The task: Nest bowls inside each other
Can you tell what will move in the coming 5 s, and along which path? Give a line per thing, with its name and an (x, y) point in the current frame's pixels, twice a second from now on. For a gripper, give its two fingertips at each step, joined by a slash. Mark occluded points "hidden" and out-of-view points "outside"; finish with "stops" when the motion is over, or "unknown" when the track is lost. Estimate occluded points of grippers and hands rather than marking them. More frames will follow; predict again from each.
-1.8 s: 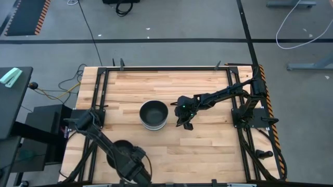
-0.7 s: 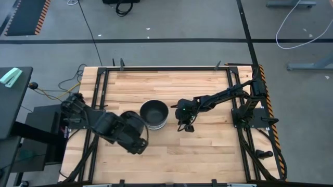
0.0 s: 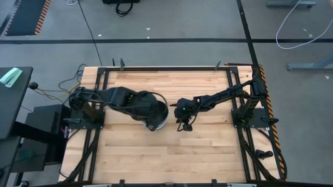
black bowl: (153, 111) (151, 110) (148, 111) (152, 111) (152, 111) (152, 111) (151, 111) (150, 112) (149, 113) (147, 115) (147, 116)
stack of gray and black bowls: (153, 115) (153, 115) (153, 115) (153, 115) (152, 114) (152, 114) (151, 115) (151, 116) (150, 117) (149, 118) (148, 118)
robot's left gripper: (152, 115)/(152, 115) (158, 116)/(158, 116) (156, 118)/(156, 119) (161, 115)/(162, 115) (159, 118)/(160, 118) (159, 118)/(159, 118) (158, 121)/(159, 121) (158, 122)/(158, 122) (154, 124)/(155, 125) stops
robot's right gripper: (177, 123)/(177, 123) (173, 121)/(173, 121) (171, 122)/(171, 122) (167, 115)/(167, 115) (165, 111)/(165, 111) (165, 106)/(165, 106) (169, 108)/(169, 108) (173, 109)/(173, 109) (173, 112)/(173, 112) stops

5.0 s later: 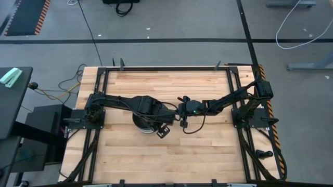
robot's left gripper: (154, 124)/(156, 126) (154, 123)/(156, 125) (154, 124)/(156, 125) (154, 123)/(156, 124) (153, 122)/(155, 124) (152, 122)/(154, 123) (153, 123)/(154, 125) (155, 118)/(156, 120) (158, 116)/(159, 118) (157, 96)/(159, 98) (153, 77)/(154, 78)
robot's right gripper: (173, 113)/(173, 112) (173, 113)/(173, 112) (173, 113)/(173, 112) (173, 114)/(173, 113) (174, 114)/(174, 113) (174, 114)/(174, 113) (174, 114)/(174, 113) (174, 114)/(174, 113) (174, 114)/(174, 113) (170, 115)/(170, 114) (171, 105)/(171, 105)

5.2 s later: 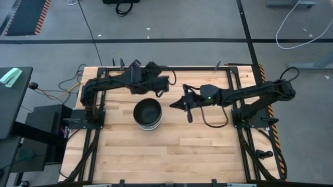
robot's left gripper: (149, 70)/(150, 71) (145, 65)/(146, 66) (146, 69)/(147, 70) (152, 88)/(153, 89) (150, 105)/(151, 105) (144, 104)/(145, 105) (134, 86)/(134, 86) (122, 76)/(122, 77) (108, 74)/(108, 74) (112, 84)/(112, 84) (115, 89)/(115, 89)
robot's right gripper: (171, 106)/(171, 106) (160, 109)/(160, 109) (167, 101)/(167, 101) (186, 103)/(186, 103) (202, 109)/(202, 109) (212, 102)/(212, 102) (212, 102)/(212, 102) (213, 102)/(213, 102) (213, 98)/(213, 98) (213, 97)/(213, 97) (216, 99)/(216, 99)

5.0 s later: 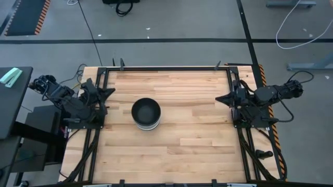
robot's left gripper: (115, 89)/(115, 89) (121, 99)/(121, 99) (121, 104)/(121, 104) (125, 101)/(125, 101) (126, 100)/(126, 100) (123, 101)/(123, 101) (123, 101)/(123, 101) (126, 102)/(126, 102) (130, 106)/(130, 106) (131, 104)/(131, 104) (131, 99)/(131, 99)
robot's right gripper: (216, 99)/(216, 99) (218, 106)/(218, 106) (222, 110)/(222, 110) (223, 111)/(223, 111) (220, 113)/(220, 113) (222, 114)/(222, 114) (223, 113)/(223, 113) (224, 117)/(224, 117) (213, 119)/(213, 119) (209, 119)/(209, 119) (205, 114)/(205, 114)

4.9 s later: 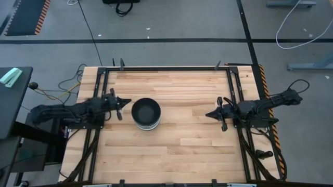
robot's left gripper: (131, 100)/(131, 100) (131, 98)/(131, 98) (131, 96)/(131, 96) (129, 94)/(129, 94) (127, 92)/(127, 92) (128, 94)/(128, 94) (131, 97)/(131, 97) (131, 101)/(131, 101) (131, 100)/(131, 100) (130, 95)/(130, 95) (131, 96)/(131, 96)

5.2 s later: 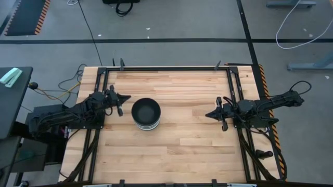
robot's right gripper: (205, 115)/(205, 115) (205, 118)/(205, 118) (206, 122)/(206, 122) stops

